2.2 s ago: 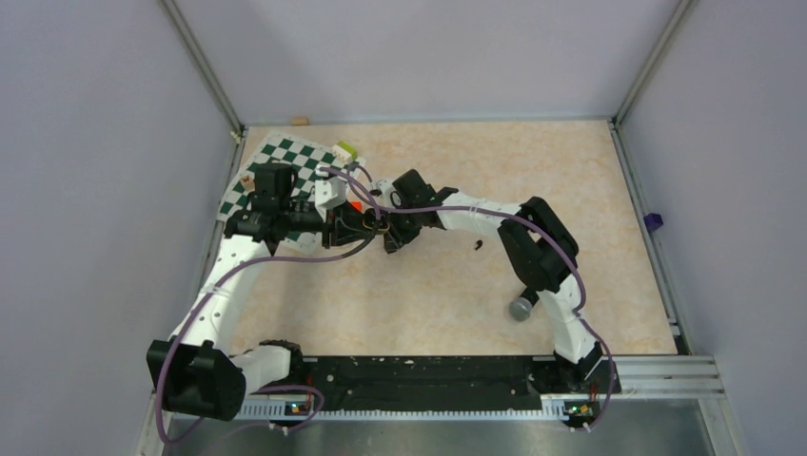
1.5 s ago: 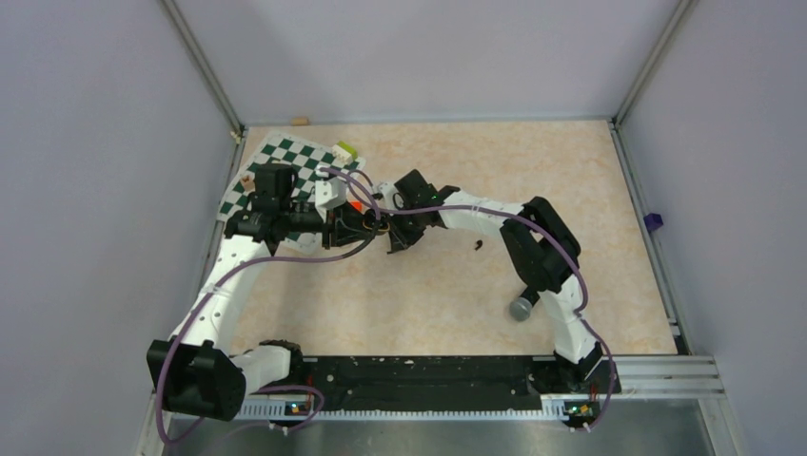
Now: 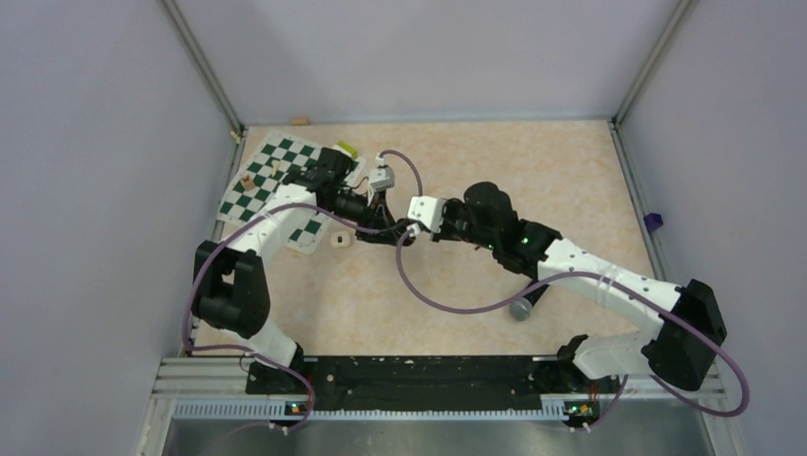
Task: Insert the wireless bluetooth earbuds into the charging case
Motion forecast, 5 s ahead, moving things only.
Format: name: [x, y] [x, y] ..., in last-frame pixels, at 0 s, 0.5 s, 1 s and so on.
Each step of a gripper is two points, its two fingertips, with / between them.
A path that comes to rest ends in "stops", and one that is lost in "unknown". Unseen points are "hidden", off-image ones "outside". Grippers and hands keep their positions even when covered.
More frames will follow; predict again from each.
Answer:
robot's right gripper: [429, 213]/[430, 208] [423, 227]/[423, 223] [423, 239]/[423, 235] [424, 235]/[424, 231] [420, 235]/[420, 232] [416, 239]/[416, 235] [411, 243]/[411, 236] [414, 260]/[413, 228] [462, 215]/[477, 177] [480, 256]/[493, 241] [472, 248]/[483, 236]

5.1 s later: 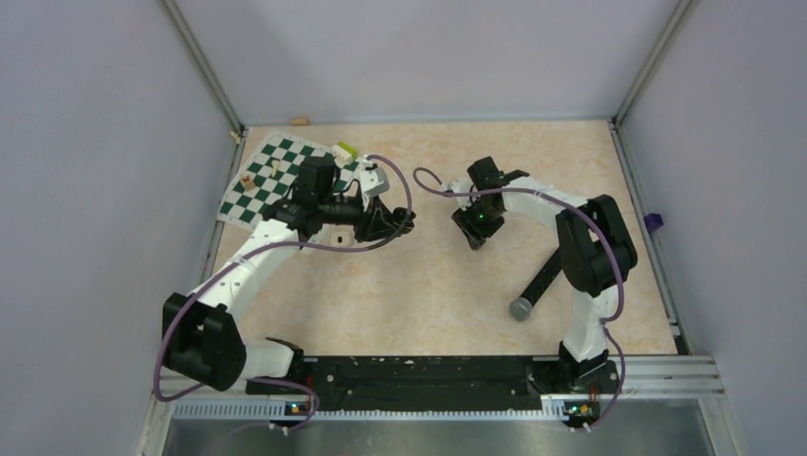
black charging case: [403, 219] [405, 220] [405, 220] [405, 221] [405, 222] [405, 223] [406, 229] [408, 238] [408, 252] stops
robot's left gripper: [400, 225]/[401, 232] [400, 227]/[402, 234] [400, 227]/[402, 234] [400, 227]/[402, 234] [400, 227]/[402, 234] [400, 228]/[402, 234] [401, 229]/[403, 236] [406, 239]/[406, 245] [412, 253]/[410, 260] [408, 259]/[407, 265] [407, 258]/[405, 265]
robot's right gripper: [473, 247]/[483, 237] [483, 246]/[492, 234] [486, 243]/[494, 230] [473, 239]/[480, 224] [479, 249]/[485, 236] [479, 239]/[479, 237] [462, 194]/[463, 192] [425, 222]/[425, 220] [414, 259]/[413, 257] [407, 264]/[406, 262] [417, 245]/[417, 243]

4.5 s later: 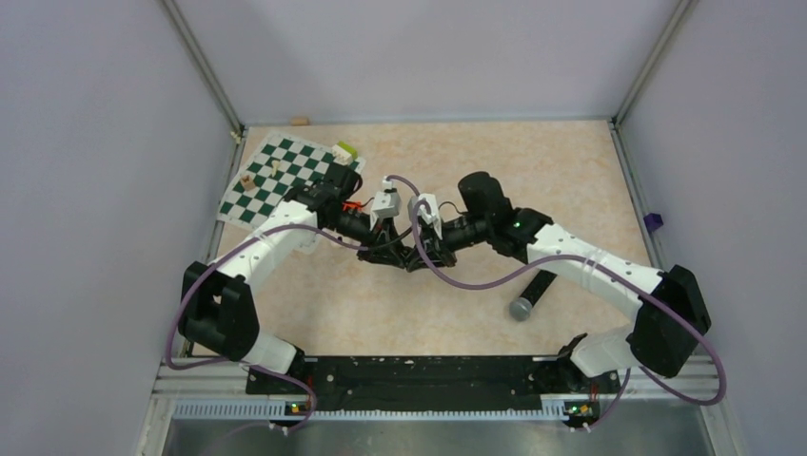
robot's right gripper: [407, 264]/[406, 262] [418, 244]/[418, 243] [427, 235]/[427, 233] [413, 268]/[412, 266] [417, 262]/[417, 261] [420, 251]/[420, 250] [418, 262]/[418, 261] [415, 263]/[415, 261] [419, 257]/[419, 256] [421, 254]/[421, 253] [431, 227]/[432, 226]

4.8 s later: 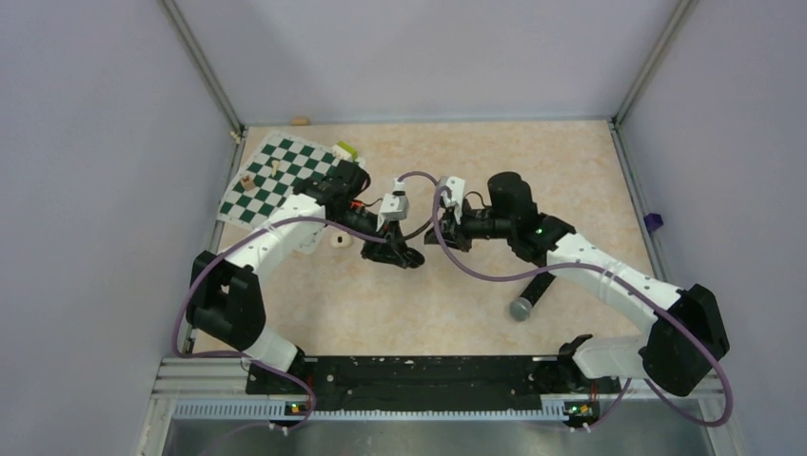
black earbud: [425, 243] [439, 241] [446, 251] [451, 260] hidden hidden [451, 261] stops
robot's right gripper: [427, 236]/[427, 235] [434, 229]/[435, 228] [447, 237]/[448, 236] [442, 249]/[452, 235] [430, 259]/[432, 226] [421, 263]/[428, 233] [432, 252]/[439, 224] [439, 249]/[449, 229] [451, 262]/[456, 251] stops

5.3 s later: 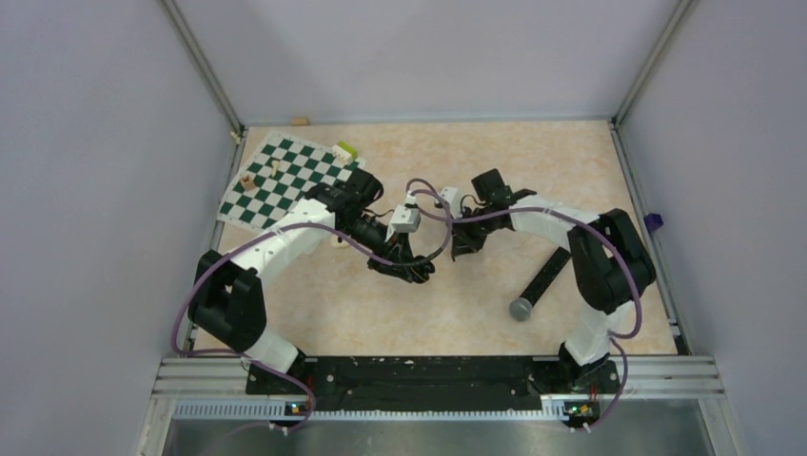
black charging case: [422, 271] [430, 266] [435, 261] [439, 253] [421, 245] [426, 244] [430, 245] [428, 244] [426, 242] [422, 238] [416, 234]
black earbud: [454, 258] hidden hidden [454, 228] [456, 193] [441, 218] [428, 230] [421, 236] hidden hidden hidden
robot's left gripper: [416, 273]/[414, 279] [423, 267]/[422, 273] [436, 264]/[433, 271] [434, 255]/[432, 263] [414, 249]/[414, 256] [422, 247]/[423, 254] [428, 249]/[428, 254] [429, 245]/[428, 251] [426, 244]/[425, 250] [423, 240]/[422, 246] [419, 237]/[419, 242]
robot's right gripper: [453, 252]/[453, 251] [459, 229]/[459, 227] [460, 218]/[461, 216] [455, 219]/[456, 218] [461, 180]/[463, 178] [441, 208]/[442, 206] [427, 222]/[428, 220] [421, 225]/[422, 222] [420, 224]/[421, 222] [418, 222]/[419, 219] [414, 220]/[415, 217]

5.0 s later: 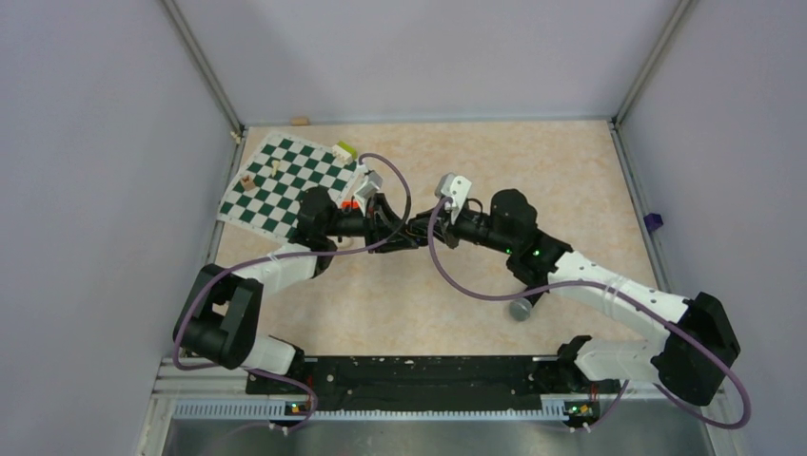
robot's left gripper: [419, 237]/[419, 243] [418, 234]/[418, 240] [415, 235]/[415, 241] [410, 239]/[411, 245] [410, 237]/[411, 243] [412, 236]/[411, 243] [413, 240]/[412, 247] [414, 244]/[413, 251] [414, 246]/[413, 253] stops
robot's right gripper: [414, 220]/[415, 217] [414, 219]/[415, 216] [411, 220]/[412, 218] [408, 226]/[410, 224] [404, 237]/[409, 227] [410, 231]/[415, 220] [414, 230]/[418, 218] [411, 234]/[420, 212] [413, 228]/[425, 206] [419, 227]/[435, 194] [422, 250]/[431, 212]

